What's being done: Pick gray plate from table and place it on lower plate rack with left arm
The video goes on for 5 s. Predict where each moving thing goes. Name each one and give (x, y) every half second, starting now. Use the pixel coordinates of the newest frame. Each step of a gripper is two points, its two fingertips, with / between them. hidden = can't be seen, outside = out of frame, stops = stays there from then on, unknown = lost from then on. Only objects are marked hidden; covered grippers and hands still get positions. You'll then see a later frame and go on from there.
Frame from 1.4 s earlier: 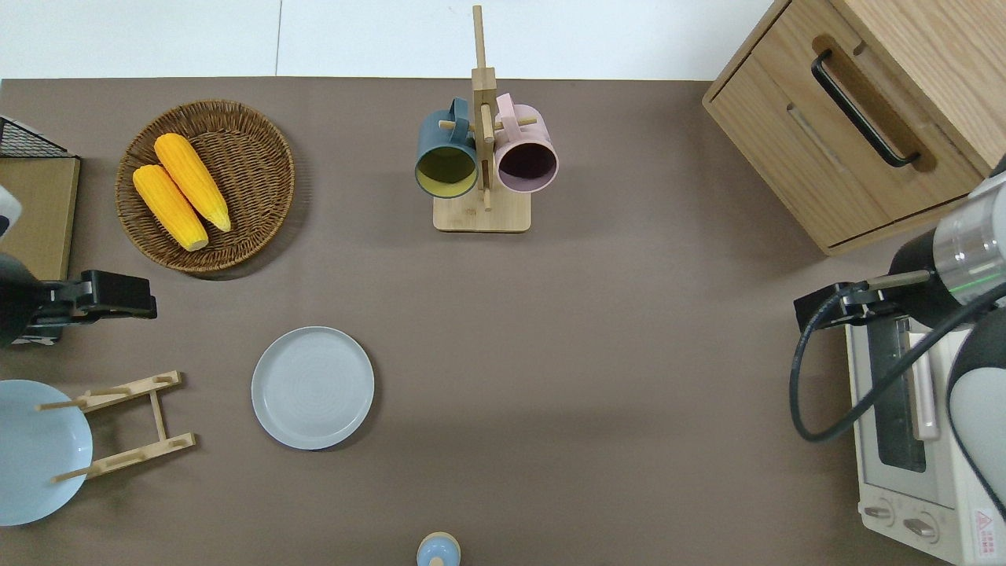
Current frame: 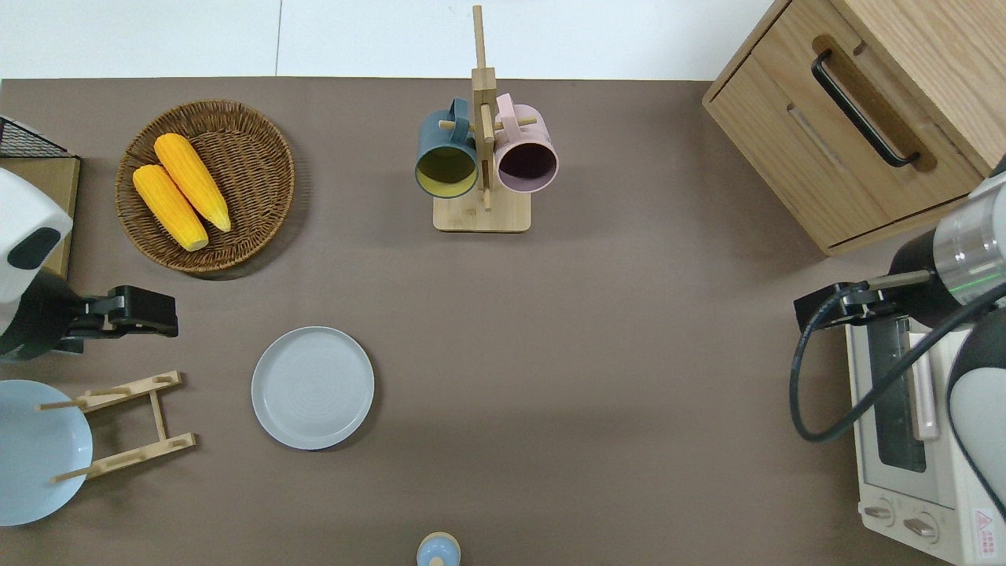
gray plate: (313, 387) (313, 387) (313, 387) (313, 387) (313, 387) (312, 387) (311, 386) (304, 379) (278, 371) (230, 380) (150, 396)
robot's left gripper: (172, 327)/(84, 343) (200, 349)/(123, 366) (242, 374)/(176, 389) (266, 392)/(207, 406) (275, 394)/(222, 407) (260, 399)/(252, 401) (258, 399)/(256, 399) (252, 393)/(250, 393) (215, 380)/(212, 381) (168, 388)/(165, 389) (63, 408)/(60, 409)

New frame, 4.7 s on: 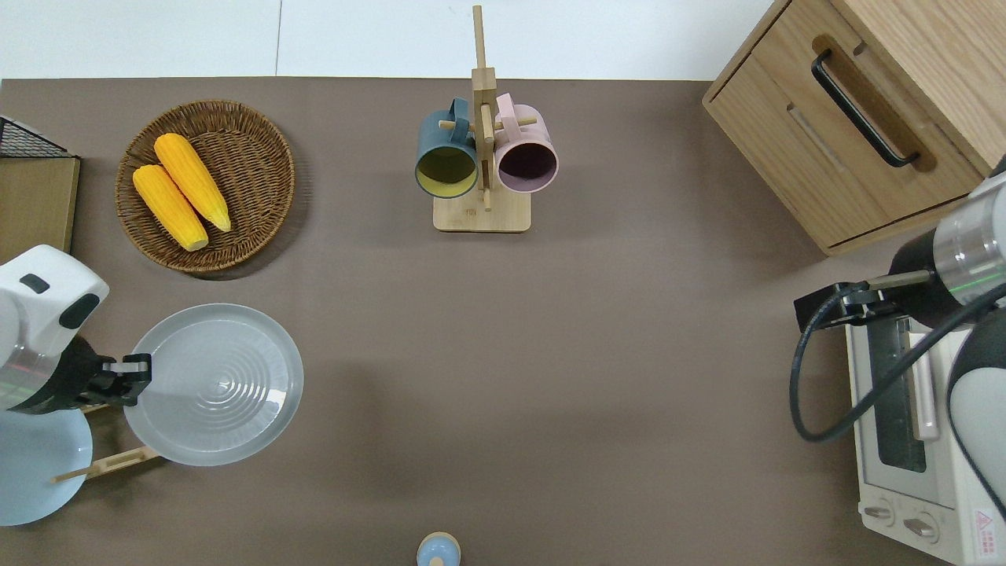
gray plate: (214, 384) (121, 402) (68, 412) (53, 421) hidden hidden hidden hidden hidden hidden (112, 432)
robot's left gripper: (136, 397)/(133, 397) (26, 415)/(22, 415) outside outside outside (37, 445)/(34, 446) (50, 444)/(42, 447) (84, 429)/(12, 454) (105, 411)/(9, 427) (162, 385)/(67, 399) (141, 366)/(52, 370)

